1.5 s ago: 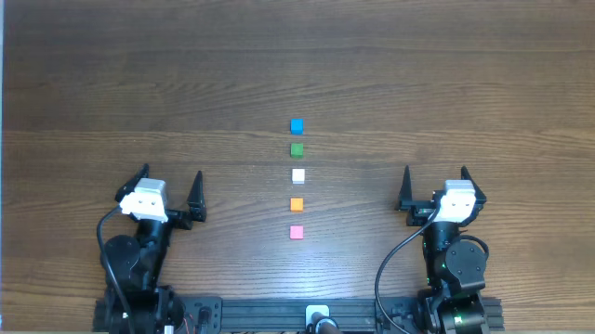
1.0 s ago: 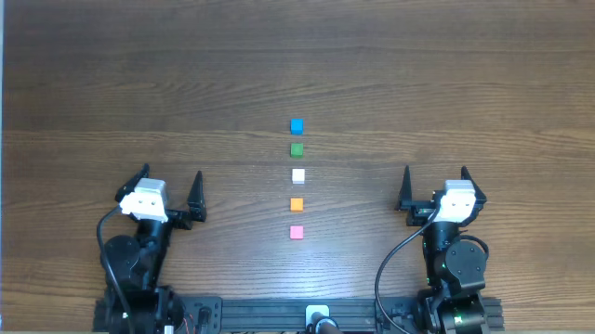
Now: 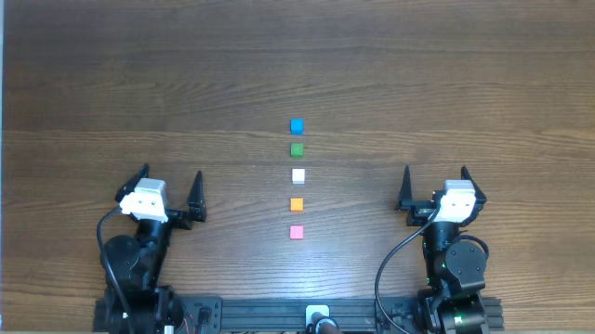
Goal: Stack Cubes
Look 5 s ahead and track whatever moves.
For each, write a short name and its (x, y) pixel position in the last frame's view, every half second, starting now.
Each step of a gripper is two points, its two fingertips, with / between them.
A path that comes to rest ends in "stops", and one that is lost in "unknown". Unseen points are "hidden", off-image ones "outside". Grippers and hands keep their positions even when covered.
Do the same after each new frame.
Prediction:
robot's left gripper: (151, 168)/(199, 174) (188, 134)/(226, 132) (288, 171)/(332, 157) (296, 216)/(340, 203) (287, 228)/(330, 217) (280, 237)/(323, 231) (278, 237)/(320, 233) (277, 240)/(316, 238) (277, 239)/(314, 238) (282, 237)/(310, 236) (288, 236)/(304, 236)

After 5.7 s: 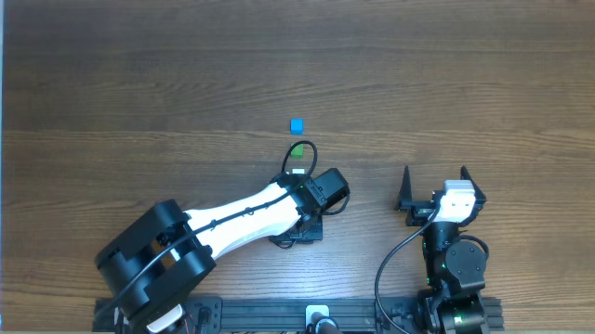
robot's left gripper: (294, 236)/(302, 236) (294, 230)/(302, 230) (297, 180)/(305, 178) (295, 170)/(303, 169) (294, 173)/(302, 172) (295, 173)/(303, 172) (296, 175)/(304, 175) (295, 177)/(303, 176) (295, 177)/(303, 176) (293, 177)/(307, 176) (288, 177)/(312, 176)

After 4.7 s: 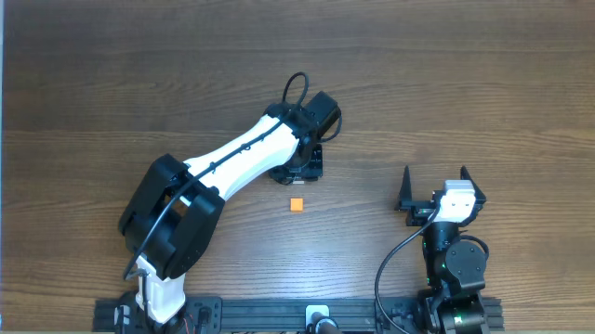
robot's left gripper: (292, 177)/(307, 176) (287, 177)/(314, 176) (296, 188)/(326, 187) (283, 225)/(311, 222) (282, 218)/(308, 214) (286, 211)/(311, 209) (284, 212)/(308, 210) (286, 210)/(309, 208) (285, 210)/(308, 209) stops

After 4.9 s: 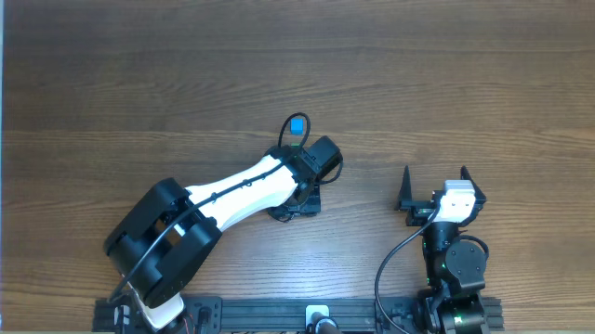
robot's left gripper: (289, 210)/(305, 209) (291, 210)/(303, 209) (293, 210)/(301, 209) (295, 208)/(303, 207) (297, 199)/(306, 198) (292, 170)/(301, 169) (293, 168)/(301, 167) (293, 166)/(302, 165) (294, 169)/(302, 169) stops

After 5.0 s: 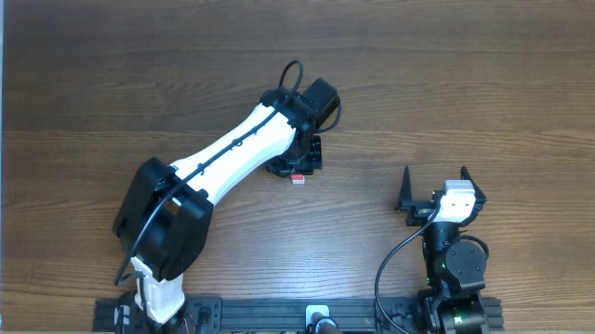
robot's left gripper: (294, 173)/(302, 172) (295, 174)/(303, 173) (295, 174)/(303, 174) (294, 174)/(305, 174) (293, 175)/(306, 174) (284, 175)/(315, 174) (280, 173)/(323, 171) (268, 132)/(312, 124) (202, 52)/(261, 42) (90, 133)/(146, 127) (126, 158)/(177, 162)

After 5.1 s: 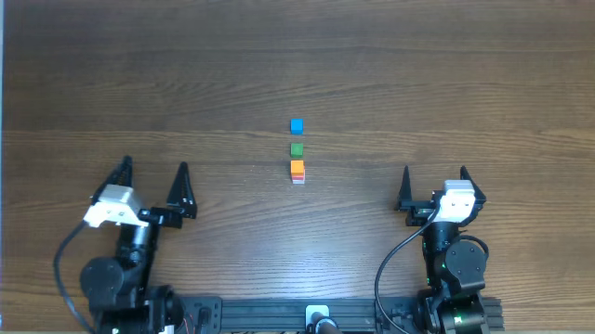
robot's left gripper: (132, 159)/(183, 164) (153, 165)/(202, 173) stops
robot's right gripper: (408, 168)/(460, 167) (408, 168)/(460, 167) (408, 168)/(460, 167) (408, 168)/(460, 167) (395, 171)/(444, 165) (403, 127)/(468, 111) (305, 90)/(355, 84) (282, 111)/(327, 110) (270, 136)/(311, 136) (277, 152)/(317, 153) (277, 152)/(316, 154)

